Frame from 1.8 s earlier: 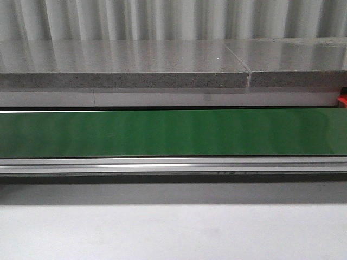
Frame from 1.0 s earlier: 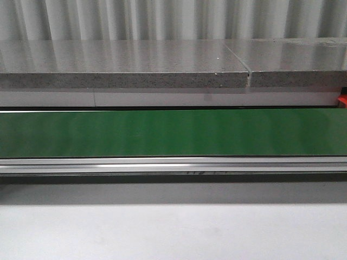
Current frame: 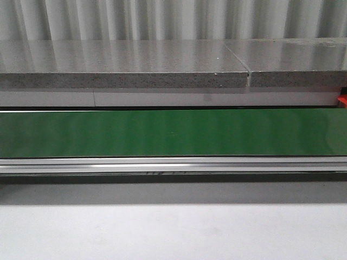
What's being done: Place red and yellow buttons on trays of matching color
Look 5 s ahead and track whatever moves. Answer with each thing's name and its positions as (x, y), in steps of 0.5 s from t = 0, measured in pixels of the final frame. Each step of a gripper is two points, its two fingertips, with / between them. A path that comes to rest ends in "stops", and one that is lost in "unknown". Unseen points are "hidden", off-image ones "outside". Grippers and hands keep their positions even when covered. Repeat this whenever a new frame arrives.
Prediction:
red push button with yellow tab: hidden hidden (11, 115) (22, 115) (41, 115) (59, 115) (77, 115) (97, 114) (116, 114) (135, 114) (153, 114)
yellow push button: hidden hidden hidden hidden hidden hidden hidden hidden hidden (0, 113) (8, 111)

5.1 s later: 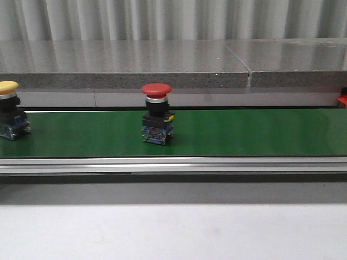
red push button with yellow tab: (157, 114) (177, 114) (196, 114) (215, 113) (236, 109) (259, 101) (323, 49) hidden hidden hidden hidden
yellow push button: (9, 110) (27, 110) (44, 110) (62, 110) (79, 109) (97, 109) (115, 109) (132, 109) (151, 109) (169, 109) (187, 108)
robot's right gripper: outside outside outside (308, 65)/(343, 65) (230, 95)/(261, 91) (230, 102)/(247, 99) (326, 32)/(343, 33) outside outside outside outside

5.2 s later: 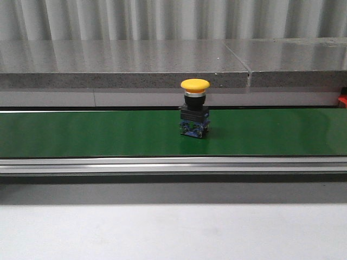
yellow push button: (195, 108) (212, 108) (229, 108) (248, 108) (264, 107) hidden hidden hidden hidden hidden hidden
robot's right gripper: outside outside (345, 35)/outside (282, 81)/(305, 80) (250, 101)/(271, 97) (256, 90)/(271, 89) outside outside stops

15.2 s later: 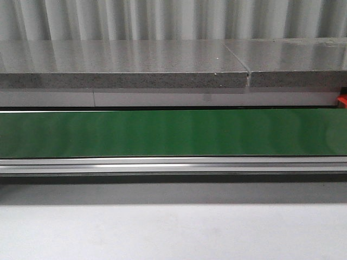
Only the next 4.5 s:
red push button: hidden hidden hidden (1, 114) (16, 114) (36, 114) (56, 113) (75, 113) (94, 113) (113, 113)

